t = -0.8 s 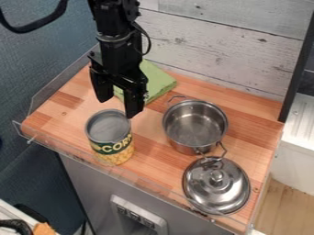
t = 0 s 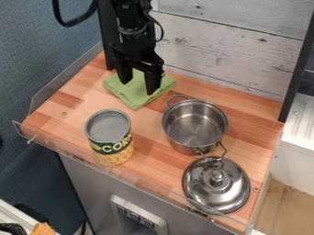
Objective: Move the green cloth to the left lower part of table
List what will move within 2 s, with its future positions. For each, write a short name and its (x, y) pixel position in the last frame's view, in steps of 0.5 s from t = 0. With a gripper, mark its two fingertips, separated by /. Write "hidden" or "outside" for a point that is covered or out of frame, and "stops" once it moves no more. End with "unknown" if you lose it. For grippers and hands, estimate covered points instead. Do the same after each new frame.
green cloth: (140, 83) (139, 83) (124, 89) (88, 104) (66, 113)
black robot gripper: (126, 82)/(152, 93) (126, 85)/(150, 95) (111, 93)/(135, 101) (72, 106)/(97, 112) (49, 114)/(75, 119)

